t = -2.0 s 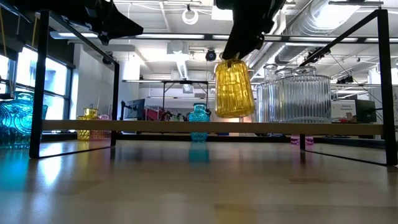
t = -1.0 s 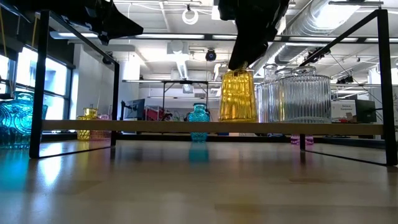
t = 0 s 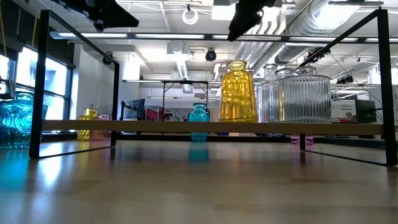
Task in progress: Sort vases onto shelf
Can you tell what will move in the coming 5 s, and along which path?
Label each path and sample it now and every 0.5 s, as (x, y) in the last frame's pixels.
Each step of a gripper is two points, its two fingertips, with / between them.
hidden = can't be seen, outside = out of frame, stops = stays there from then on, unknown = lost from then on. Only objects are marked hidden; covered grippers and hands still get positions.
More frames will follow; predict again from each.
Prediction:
yellow diamond-textured vase: (90, 124) (90, 124) (90, 124) (90, 124) (90, 124) (90, 124) (90, 124) (90, 124) (114, 109) (145, 90) (176, 72)
robot's left gripper: (138, 24)/(138, 23) (123, 41)/(123, 41) (122, 67)/(123, 67) (111, 82)/(114, 82) (104, 89)/(108, 88) (92, 103)/(96, 104) (94, 107)/(98, 108) (92, 113)/(94, 113) (95, 99)/(96, 100) (131, 66)/(132, 66) (170, 59)/(170, 58)
robot's right gripper: (231, 32)/(230, 40) (252, 34)/(251, 35) (262, 16)/(262, 16) (259, 18)/(259, 18) (253, 26)/(253, 26) (254, 27)/(254, 27) (253, 26)/(253, 26) (255, 29)/(255, 29) (255, 29)/(255, 29) (256, 28)/(256, 28) (267, 7)/(267, 7)

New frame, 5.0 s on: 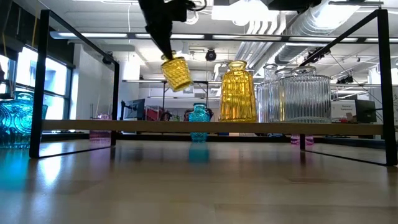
yellow diamond-textured vase: (176, 72) (193, 83) (195, 91) (193, 94) (191, 96) (189, 99) (189, 99) (193, 99) (204, 100) (214, 100) (220, 100)
robot's left gripper: (170, 59)/(170, 58) (189, 66)/(188, 66) (190, 74)/(188, 74) (188, 81)/(186, 80) (189, 79)/(185, 78) (182, 57)/(180, 55) (160, 76)/(160, 75) (172, 95)/(172, 95) (184, 91)/(184, 91) (196, 95)/(196, 95) (202, 90)/(202, 90)

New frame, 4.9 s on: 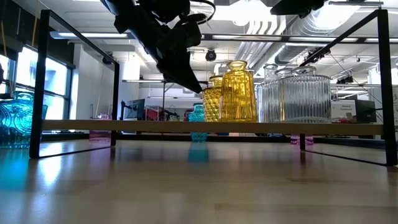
yellow diamond-textured vase: (219, 100) (224, 101) (225, 101) (229, 101) (234, 101) stops
robot's left gripper: (202, 90)/(202, 90) (206, 90)/(206, 90) (206, 95)/(206, 95) (212, 101)/(212, 101) (216, 98)/(216, 98) (211, 86)/(211, 86) (192, 36)/(192, 36) (173, 22)/(173, 22) (173, 24)/(173, 24) (171, 30)/(171, 30) (171, 30)/(171, 30)
robot's right gripper: (270, 12)/(270, 12) (270, 12)/(270, 12) (270, 12)/(270, 12) (270, 13)/(270, 14) (270, 13)/(270, 13) (271, 14)/(271, 14) outside outside outside outside outside

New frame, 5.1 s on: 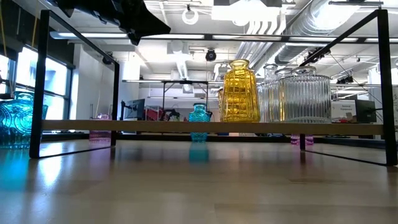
wide yellow ribbed vase: hidden hidden hidden hidden (310, 28) (284, 55) (258, 82) (254, 88) stops
robot's left gripper: (171, 30)/(171, 30) (170, 31)/(170, 31) (167, 28)/(167, 28) (159, 22)/(159, 22) (159, 22)/(159, 22) (157, 24)/(157, 24) (157, 24)/(157, 24) (157, 24)/(157, 24) (157, 25)/(157, 25) (157, 25)/(157, 25) (159, 17)/(159, 17)
robot's right gripper: outside outside outside outside outside (248, 30)/(240, 39) (256, 59)/(246, 63) (254, 62)/(245, 65) (257, 61)/(243, 66) (251, 24)/(236, 34) (253, 3)/(251, 3)

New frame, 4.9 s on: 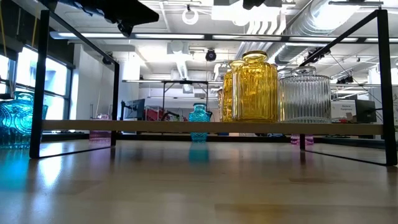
robot's left gripper: (159, 17)/(159, 17) (158, 3)/(158, 3) outside (160, 6)/(160, 6) (163, 19)/(163, 19) (152, 41)/(152, 41) (151, 43)/(151, 43) (148, 33)/(148, 33) stops
robot's right gripper: (257, 5)/(250, 8) outside outside (228, 22)/(228, 22) (216, 57)/(219, 58) (206, 69)/(212, 70) (198, 92)/(205, 92) (195, 101)/(201, 100) (200, 105)/(205, 105) (199, 108)/(203, 109) (199, 107)/(200, 107)

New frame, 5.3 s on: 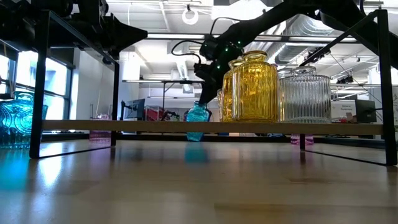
blue patterned vase: (197, 121) (197, 120) (193, 108) (192, 84) (194, 78) (195, 90) stops
robot's right gripper: (199, 105)/(200, 105) (200, 104)/(200, 104) (198, 96)/(198, 96) (195, 62)/(195, 62) (198, 53)/(198, 53) (196, 66)/(196, 66) stops

